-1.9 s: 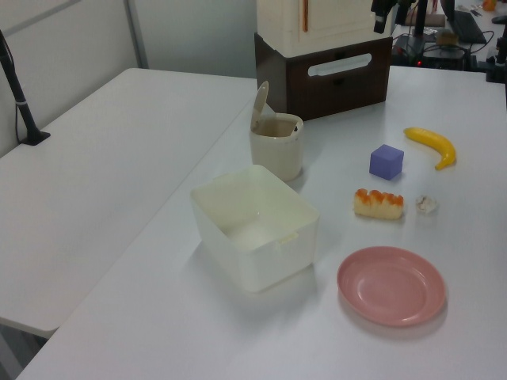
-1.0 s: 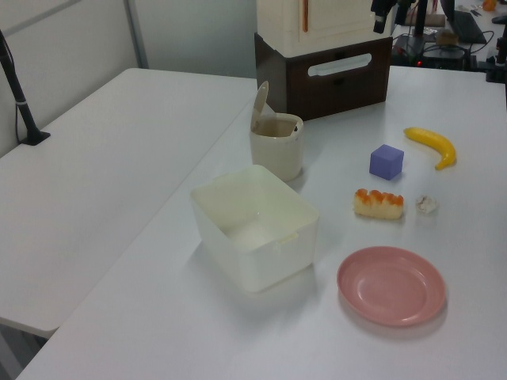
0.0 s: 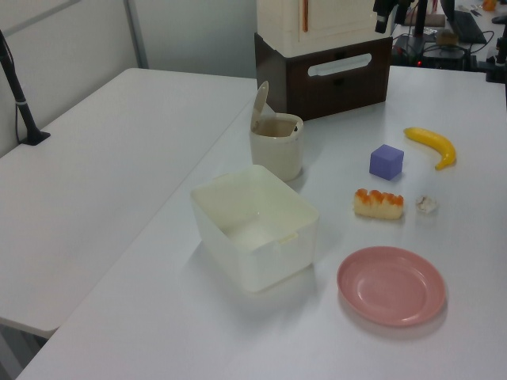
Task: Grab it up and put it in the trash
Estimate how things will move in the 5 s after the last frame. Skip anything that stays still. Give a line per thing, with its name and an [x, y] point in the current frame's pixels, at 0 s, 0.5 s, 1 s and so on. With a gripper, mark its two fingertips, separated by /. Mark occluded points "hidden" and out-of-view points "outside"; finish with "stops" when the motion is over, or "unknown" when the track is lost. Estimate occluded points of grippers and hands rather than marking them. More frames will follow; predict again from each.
gripper: [399, 23]/[380, 32] [402, 28]/[385, 37] [402, 31]/[387, 41] [401, 60]/[392, 78] [416, 94]/[414, 118] [430, 120]/[440, 146] [408, 126]/[410, 151] [399, 143]/[397, 169] [410, 167]/[415, 195] [420, 166]/[426, 193] [428, 172]/[435, 200]

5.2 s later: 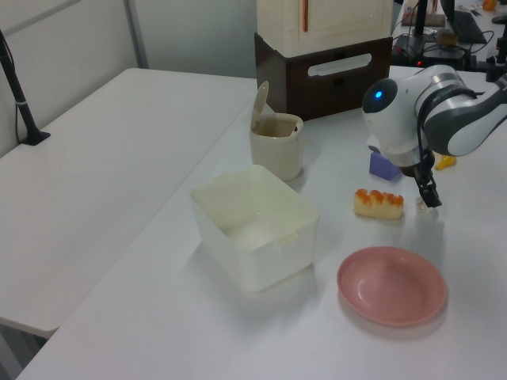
crumpled white paper ball: [426, 204] [425, 203] [420, 200] [419, 198] [418, 197] [417, 196] [414, 192] [410, 188] [372, 132] [330, 109] [291, 98]
gripper: [429, 176]/[437, 204] [431, 190]/[438, 208] [427, 195]/[427, 196] [421, 181]/[432, 205] [418, 173]/[431, 201] [424, 184]/[431, 197] [427, 191]/[428, 191] [421, 185]/[421, 185] [383, 133]/[383, 134] [323, 118]/[322, 118] [297, 103]/[297, 103]

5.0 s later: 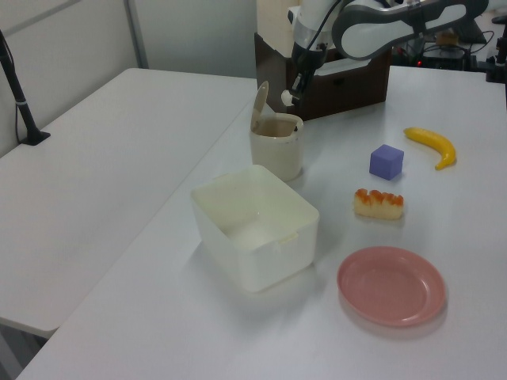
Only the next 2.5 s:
crumpled white paper ball: [289, 97] [280, 112] [277, 135] hidden hidden hidden
gripper: [297, 103]/[297, 103] [285, 118]/[284, 119] [283, 118]/[280, 121] [292, 95]/[275, 110] [370, 34]/[351, 44] [432, 4]/[415, 11]

